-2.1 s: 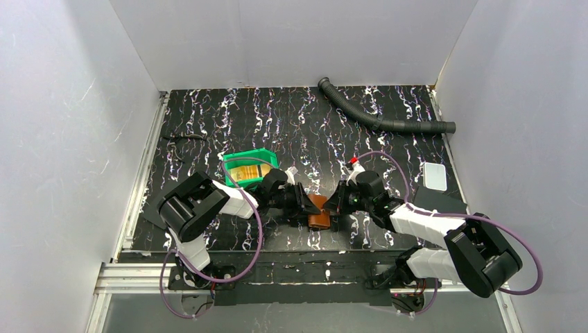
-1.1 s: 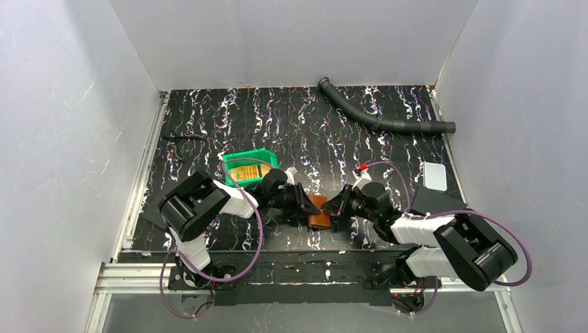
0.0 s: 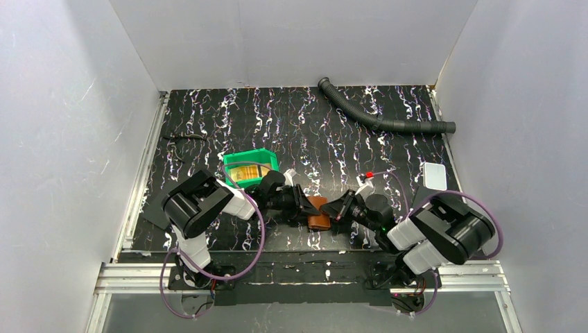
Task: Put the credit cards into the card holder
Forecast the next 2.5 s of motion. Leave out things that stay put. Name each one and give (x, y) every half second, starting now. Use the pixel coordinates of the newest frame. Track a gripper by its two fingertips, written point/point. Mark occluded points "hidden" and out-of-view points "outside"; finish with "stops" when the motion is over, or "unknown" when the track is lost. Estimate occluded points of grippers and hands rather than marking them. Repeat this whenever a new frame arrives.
brown leather card holder: (318, 212) (317, 212) (319, 207) (332, 182) (344, 153) (352, 150)
robot's left gripper: (317, 216)/(319, 214) (315, 215)/(317, 213) (315, 215)/(318, 212) (333, 189)/(336, 188) (335, 145)/(338, 143) (351, 157)/(364, 149)
robot's right gripper: (321, 207)/(321, 207) (315, 207)/(315, 207) (323, 201)/(332, 201) (344, 187)/(359, 188) (360, 160)/(377, 161) (360, 158)/(382, 158)

